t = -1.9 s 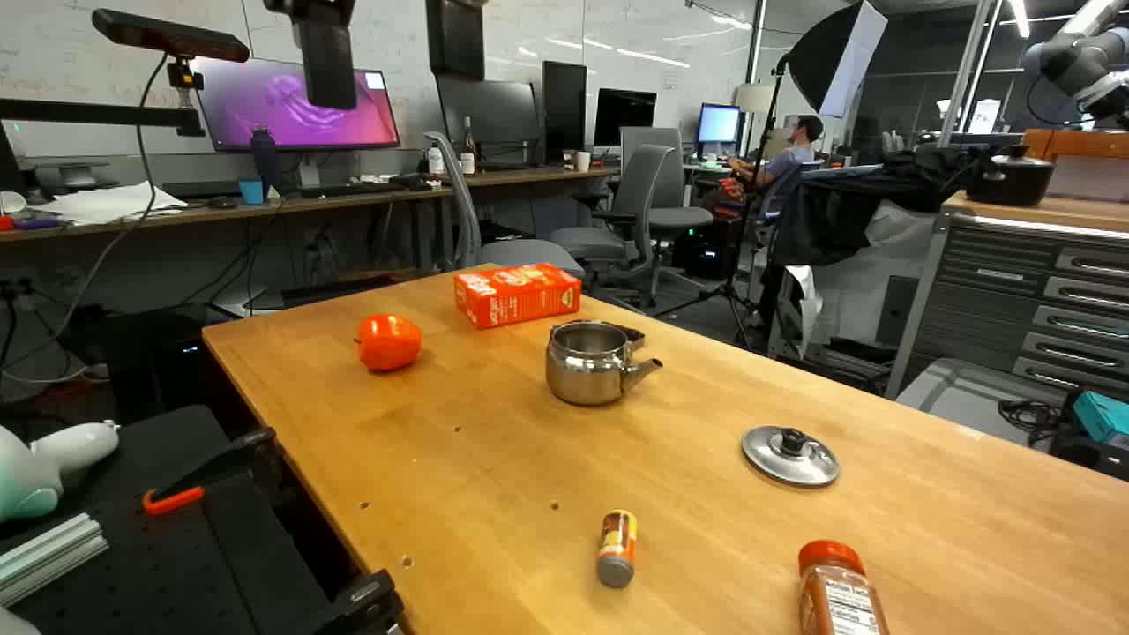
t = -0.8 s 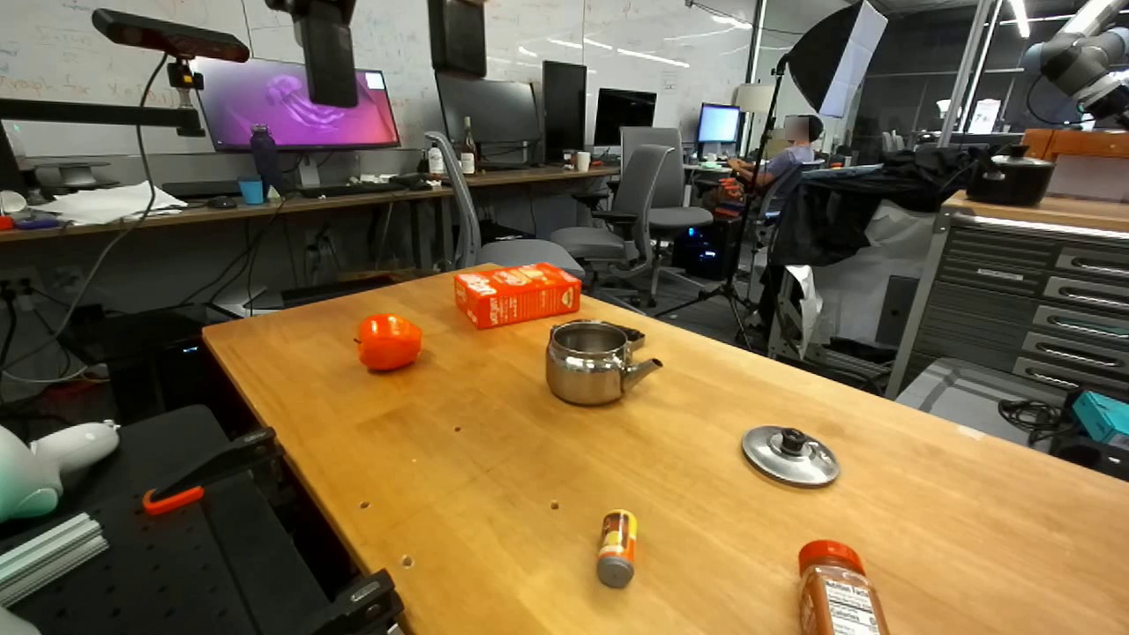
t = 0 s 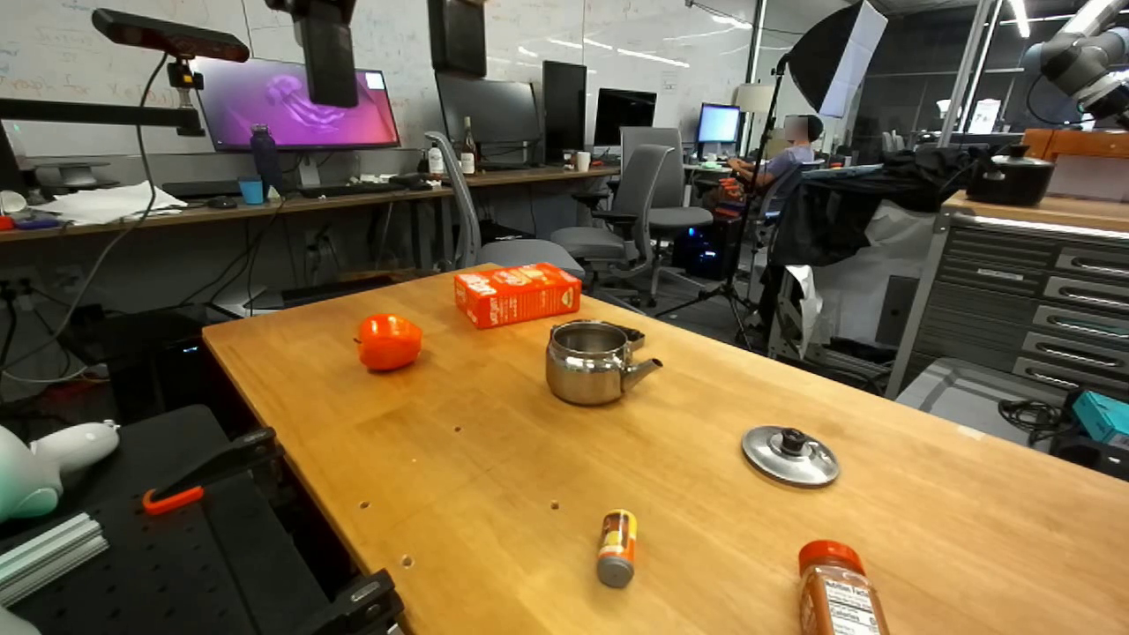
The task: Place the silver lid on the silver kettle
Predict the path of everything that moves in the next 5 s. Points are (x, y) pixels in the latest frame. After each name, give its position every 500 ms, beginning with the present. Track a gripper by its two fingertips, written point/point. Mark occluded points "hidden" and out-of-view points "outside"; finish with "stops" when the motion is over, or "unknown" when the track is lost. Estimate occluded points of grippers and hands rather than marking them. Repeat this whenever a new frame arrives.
gripper: (463, 71)/(342, 104) (463, 71)/(342, 104) (462, 74)/(341, 106) (515, 42)/(395, 84) outside/(476, 26) outside/(569, 22) (728, 40)/(614, 66) (755, 89)/(652, 104) (795, 121)/(698, 128) (833, 181)/(737, 180) (813, 252)/(726, 240)

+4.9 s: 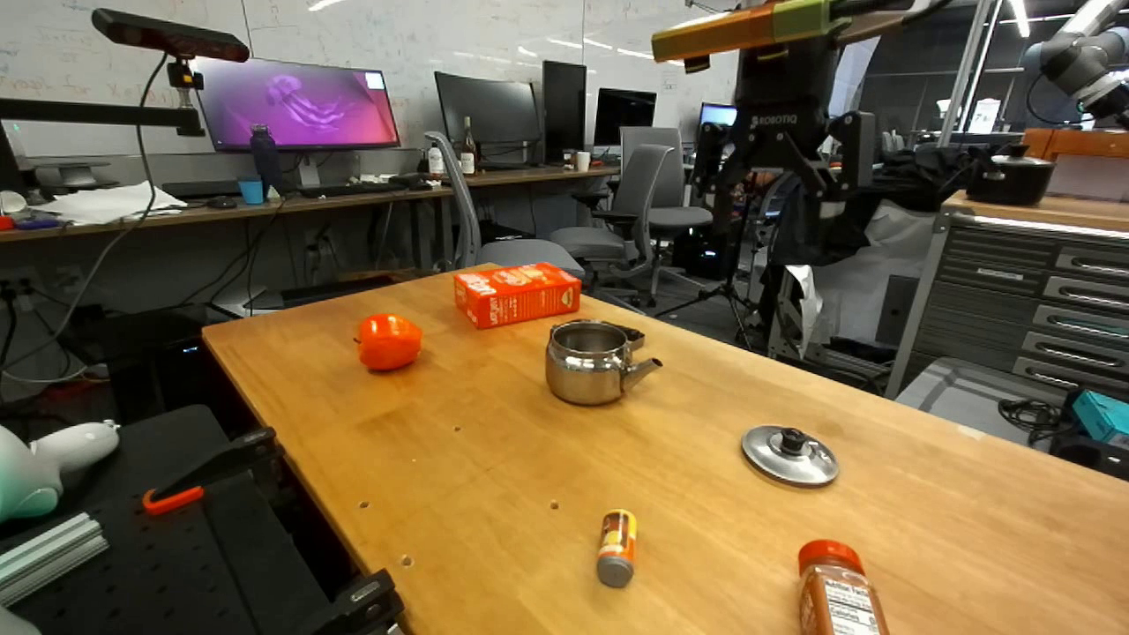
gripper: (815, 246)/(726, 234) (822, 278)/(739, 261) (840, 305)/(756, 282) (858, 337)/(774, 307) (867, 364)/(783, 331) (863, 394)/(781, 358) (854, 427)/(775, 388) (855, 434)/(775, 396) (851, 443)/(772, 405) (846, 446)/(768, 410) (840, 452)/(763, 416)

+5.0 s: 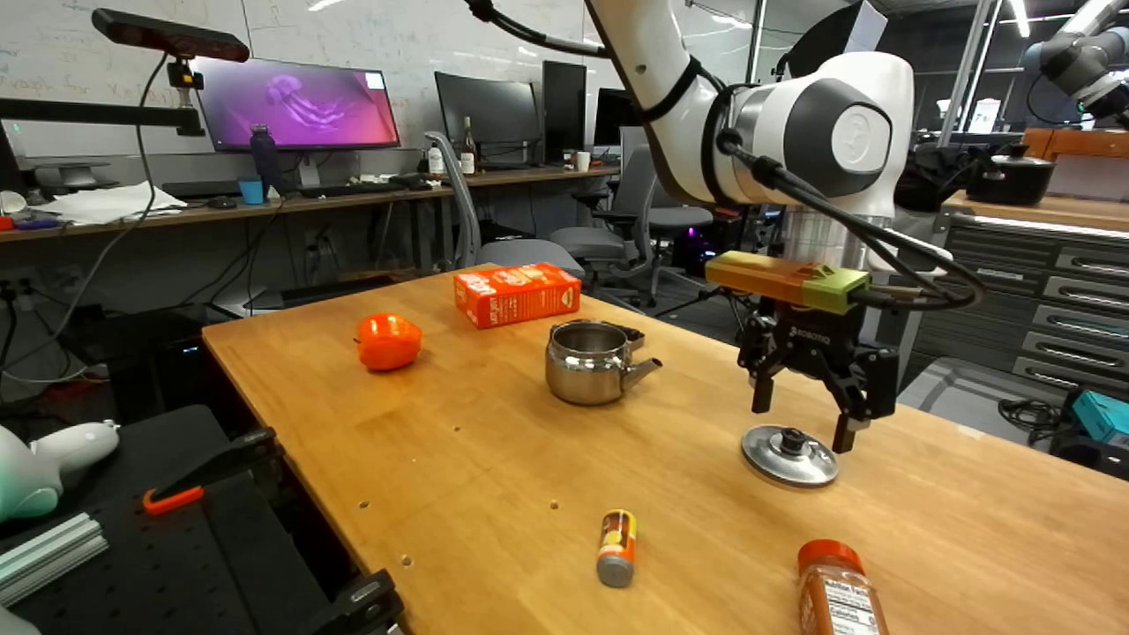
silver lid with black knob: (790, 455) (790, 455) (790, 455) (798, 459) (808, 464) (814, 459) (820, 409) (802, 325) (765, 270) (740, 260) (710, 256)
gripper: (840, 452)/(763, 416) (846, 457)/(768, 422) (853, 466)/(773, 430) (847, 470)/(782, 442) (828, 462)/(804, 452) (828, 461)/(804, 451) (839, 410)/(814, 403) (821, 312)/(796, 308) (785, 251)/(758, 249) (754, 245)/(727, 244) (757, 241)/(729, 241)

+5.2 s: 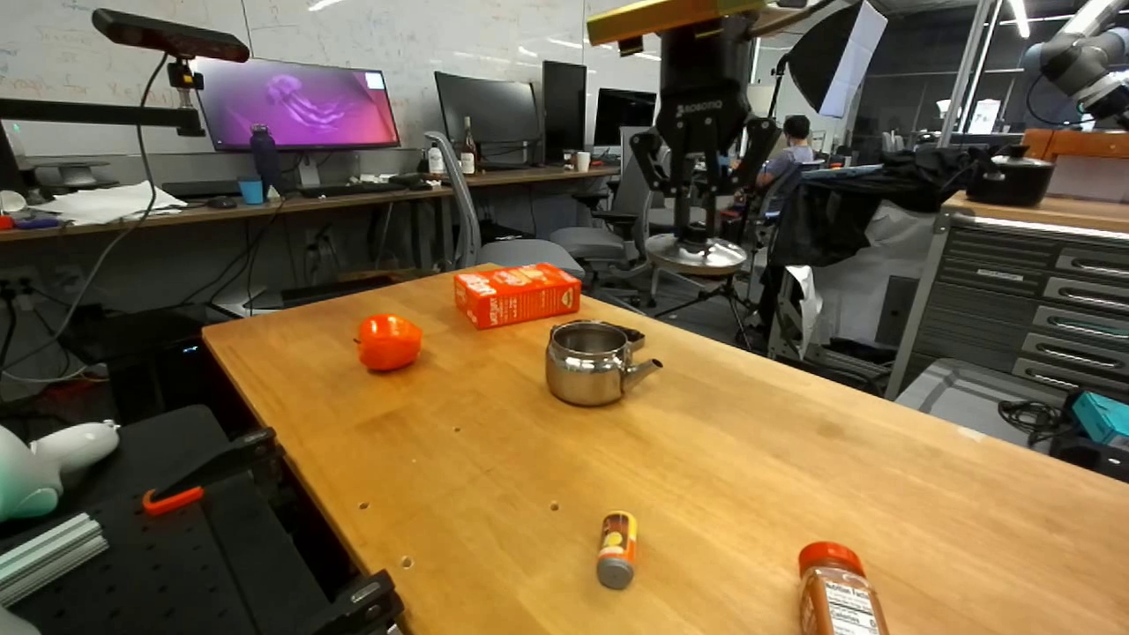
silver lid with black knob: (695, 252) (649, 235) (637, 233) (632, 235) (627, 238) (606, 245) (599, 268) (598, 281) (595, 295) (587, 305) (585, 310)
gripper: (716, 237)/(689, 237) (659, 216)/(634, 216) (658, 217)/(633, 218) (658, 217)/(633, 218) (647, 223)/(622, 223) (624, 228)/(601, 229) (613, 255)/(590, 257) (614, 269)/(592, 270) (612, 284)/(590, 286) (601, 295)/(580, 296) (598, 298)/(578, 300)

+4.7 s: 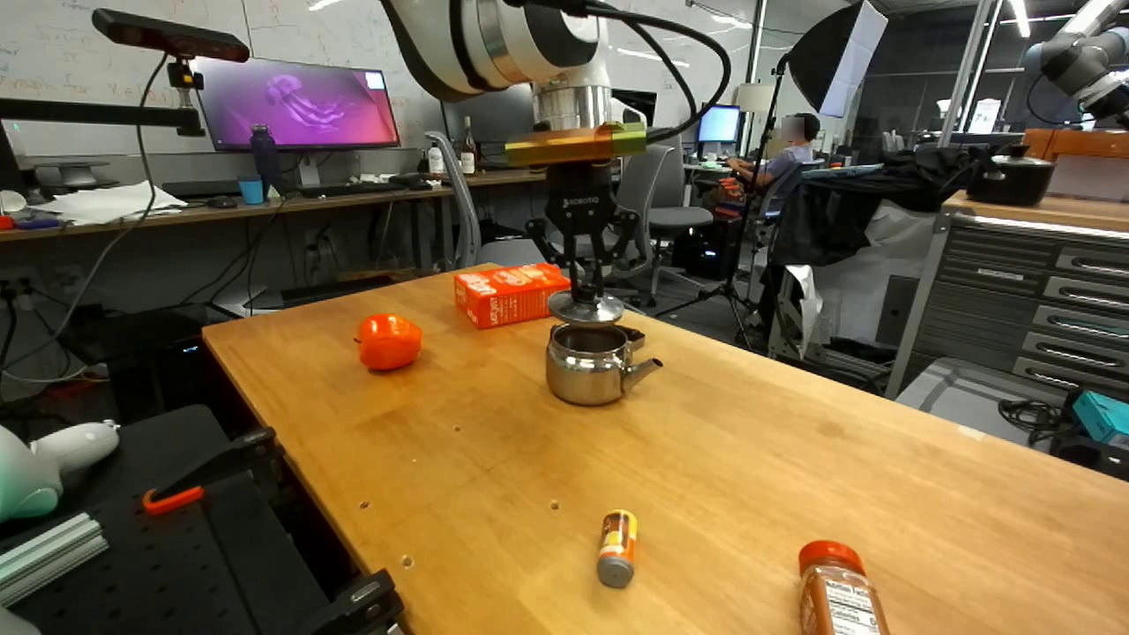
silver lid with black knob: (586, 305) (584, 314) (589, 317) (590, 323) (591, 329) (590, 331) (589, 337) (589, 343) (575, 348) (562, 348) (559, 347)
silver kettle: (596, 362) (596, 362) (596, 362) (596, 362) (596, 362) (596, 362) (596, 366) (596, 371) (582, 375) (568, 377) (564, 377)
gripper: (599, 295)/(579, 296) (597, 304)/(577, 306) (603, 305)/(584, 307) (612, 319)/(592, 320) (606, 317)/(587, 320) (602, 318)/(583, 320) (609, 322)/(590, 325) (605, 333)/(584, 335) (606, 340)/(570, 343) (619, 327)/(549, 334) (615, 295)/(543, 302)

